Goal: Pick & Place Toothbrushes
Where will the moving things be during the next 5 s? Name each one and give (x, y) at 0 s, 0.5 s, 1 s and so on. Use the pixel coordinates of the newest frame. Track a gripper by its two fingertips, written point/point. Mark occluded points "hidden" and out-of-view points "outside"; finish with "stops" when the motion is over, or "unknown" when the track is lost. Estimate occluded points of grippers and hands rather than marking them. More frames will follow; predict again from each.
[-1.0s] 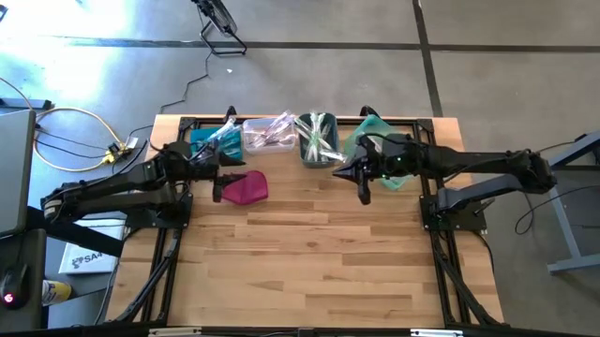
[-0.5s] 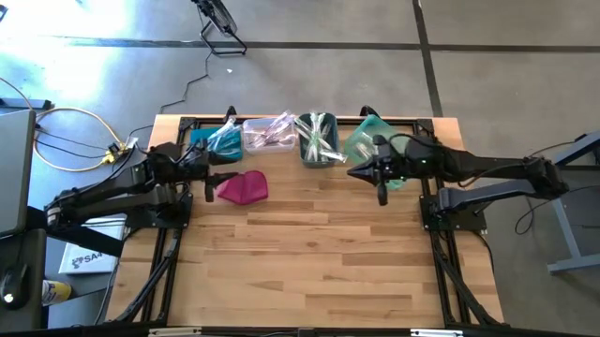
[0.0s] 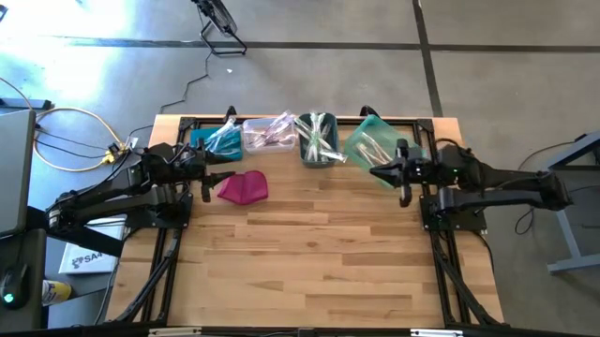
robot's left gripper: (234, 161)/(236, 172) (234, 161)/(236, 172) (234, 162)/(236, 173) (234, 162)/(236, 173) (234, 163)/(236, 174) (234, 163)/(236, 174) (221, 159)/(224, 170) (222, 164)/(224, 174) (235, 170)/(237, 180) stops
robot's right gripper: (368, 170)/(368, 170) (388, 169)/(388, 168) (398, 169)/(398, 169) (389, 171)/(389, 171) (379, 190)/(379, 190) stops

